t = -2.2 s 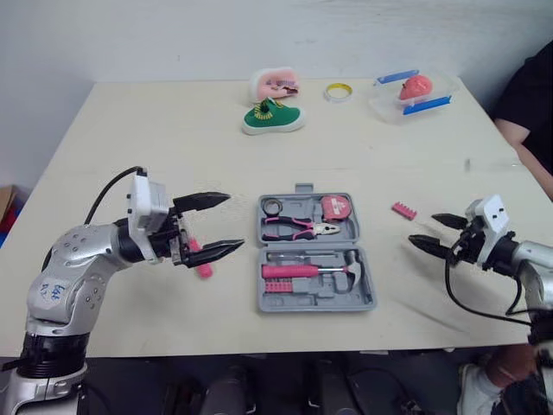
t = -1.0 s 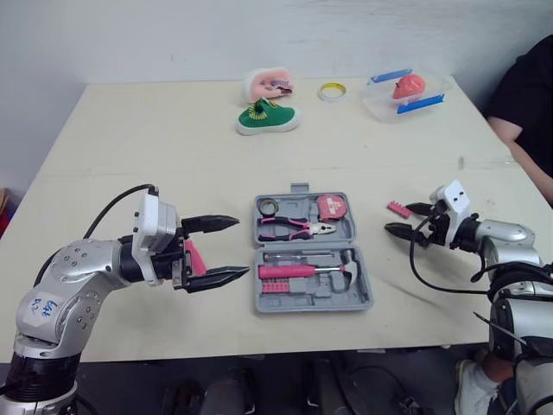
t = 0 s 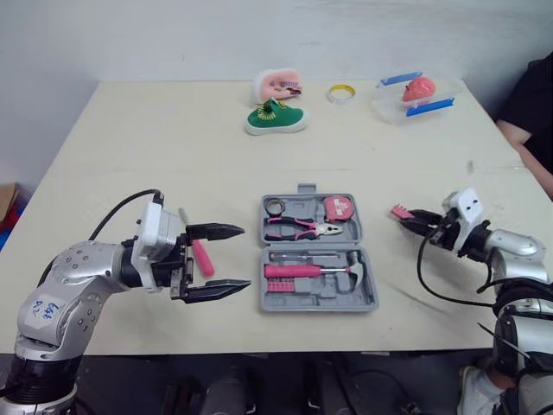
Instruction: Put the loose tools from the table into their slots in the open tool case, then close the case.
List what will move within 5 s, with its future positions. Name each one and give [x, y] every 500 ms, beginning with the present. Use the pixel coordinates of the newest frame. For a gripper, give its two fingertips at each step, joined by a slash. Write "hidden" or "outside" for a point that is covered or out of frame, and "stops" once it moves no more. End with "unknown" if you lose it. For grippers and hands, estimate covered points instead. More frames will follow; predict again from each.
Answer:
pink bit holder: [404, 214] [379, 238] [354, 262] [334, 282] [330, 283] [326, 285] stops
left gripper: [245, 231]/[251, 283] [253, 235]/[257, 287] [261, 239]/[262, 292] [268, 243]/[266, 296] [267, 246]/[267, 298] [266, 248]/[268, 299] [264, 249]/[268, 300] [262, 249]/[266, 300] [259, 248]/[264, 299] [252, 250]/[258, 299] [154, 237]/[176, 271]
right gripper: [406, 212]/[399, 221] [382, 233]/[376, 245] [357, 255]/[353, 269] [337, 272]/[333, 289] [331, 271]/[329, 296] [326, 270]/[324, 303] [328, 264]/[329, 303] [335, 265]/[338, 292] [330, 281]/[331, 285] [328, 283]/[329, 288] [417, 243]/[400, 277]

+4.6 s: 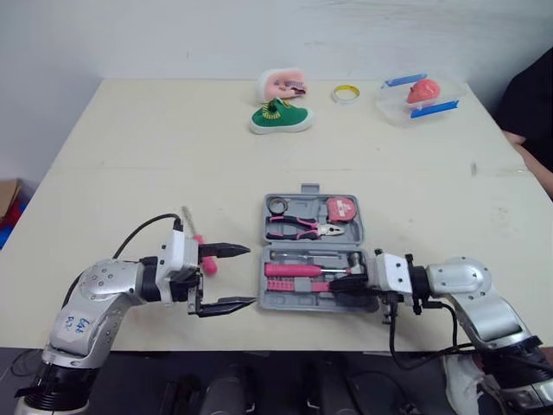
pink-handled screwdriver: [200, 243] [202, 242] [197, 244] [198, 242] [202, 240] [205, 237] [221, 243] [258, 262] [294, 280] [318, 293] [321, 297]
left gripper: [251, 250]/[257, 299] [130, 234]/[156, 265] [76, 248]/[112, 270] [138, 234]/[174, 250] [162, 239]/[189, 248] [187, 243]/[204, 246] [214, 251]/[224, 252] [246, 262]/[254, 270] [277, 273]/[283, 288] [299, 281]/[302, 301] [304, 284]/[306, 307]
right gripper: [328, 284]/[329, 288] [439, 233]/[417, 274] [485, 239]/[456, 274] [410, 203]/[389, 248] [397, 215]/[383, 262] [385, 226]/[376, 277] [382, 237]/[376, 290] [394, 246]/[385, 298] [405, 256]/[395, 307] [413, 263]/[401, 314] [415, 268]/[402, 319]

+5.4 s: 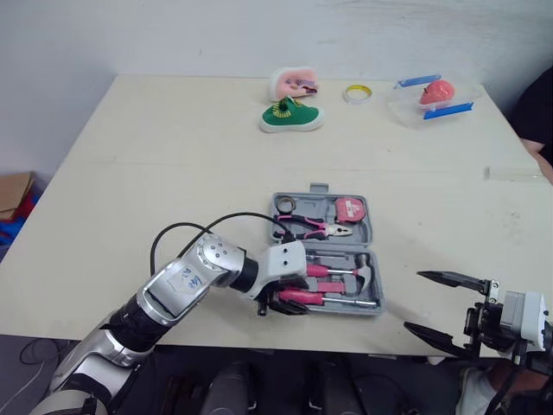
pink-handled screwdriver: [323, 300] [320, 299] [320, 300] [321, 300] [319, 302] [318, 304] [318, 306] [319, 307] [320, 308] [315, 302] [311, 305]
left gripper: [308, 286]/[309, 311] [316, 268]/[316, 285] [319, 283]/[318, 290] [324, 292]/[322, 296] [323, 295]/[321, 299] [320, 298]/[318, 302] [305, 290]/[304, 295] [274, 266]/[273, 270] [242, 242]/[243, 246] [274, 244]/[272, 247] [269, 247]/[267, 251]
right gripper: [416, 272]/[404, 323] [417, 267]/[402, 317] [419, 268]/[402, 316] [418, 270]/[402, 319] [418, 268]/[401, 315] [418, 265]/[399, 311] [417, 264]/[400, 303] [415, 266]/[405, 290] [413, 268]/[410, 277] [376, 254]/[375, 258] [359, 252]/[360, 256]

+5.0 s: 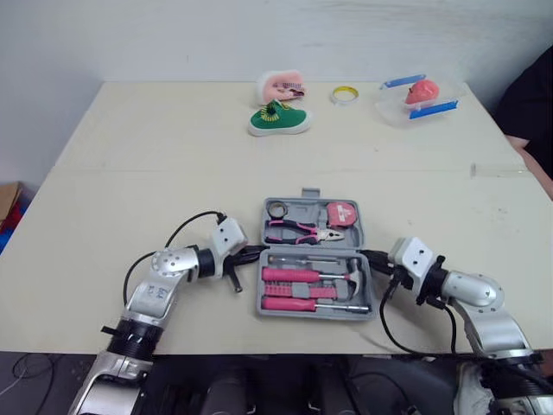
pink bit holder: [322, 292] [320, 298] [319, 304] [319, 307] [320, 306] [319, 303] [315, 292] [310, 280] [317, 269] hidden hidden
pink-handled screwdriver: [311, 305] [309, 312] [307, 318] [307, 321] [308, 320] [307, 317] [302, 304] [298, 291] [306, 280] hidden hidden
grey tool case: [314, 259] [312, 264] [310, 269] [310, 271] [311, 271] [311, 268] [309, 254] [308, 240] [314, 239] [312, 262] [313, 267]
left gripper: [269, 247]/[267, 251] [249, 231]/[258, 241] [230, 215]/[250, 232] [241, 218]/[256, 232] [268, 232]/[269, 237] [269, 231]/[270, 235] [266, 216]/[267, 221] [264, 202]/[264, 207] [260, 205]/[262, 212] [215, 215]/[235, 245] [190, 209]/[213, 240]
right gripper: [359, 252]/[360, 256] [379, 242]/[368, 251] [398, 232]/[376, 247] [386, 234]/[370, 245] [358, 241]/[356, 245] [354, 234]/[352, 239] [354, 227]/[352, 231] [355, 219]/[353, 223] [366, 213]/[359, 218] [407, 228]/[383, 257] [436, 254]/[407, 287]

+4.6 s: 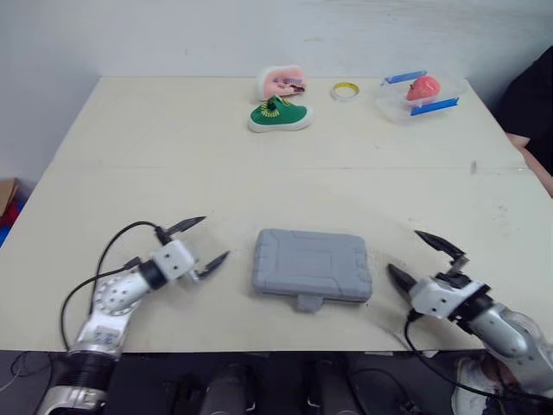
grey tool case: [312, 266] [313, 267] [319, 267] [319, 266] [313, 252] [316, 249] [317, 249] [316, 249] [317, 249] [311, 250] [309, 251]
left gripper: [206, 217]/[230, 252] [186, 207]/[209, 237] [265, 202]/[270, 210] [285, 217]/[285, 220] [274, 243]/[273, 247] [283, 226]/[282, 230] [326, 230]/[325, 234] [345, 242]/[345, 246] [340, 245]/[340, 248] [337, 243]/[336, 246] [323, 236]/[323, 241]
right gripper: [415, 231]/[388, 265] [442, 260]/[411, 293] [372, 305]/[366, 313] [354, 306]/[352, 310] [350, 254]/[349, 257] [367, 252]/[365, 256] [366, 258]/[364, 262] [355, 259]/[353, 263] [348, 262]/[347, 265] [342, 260]/[340, 264] [355, 260]/[354, 265]

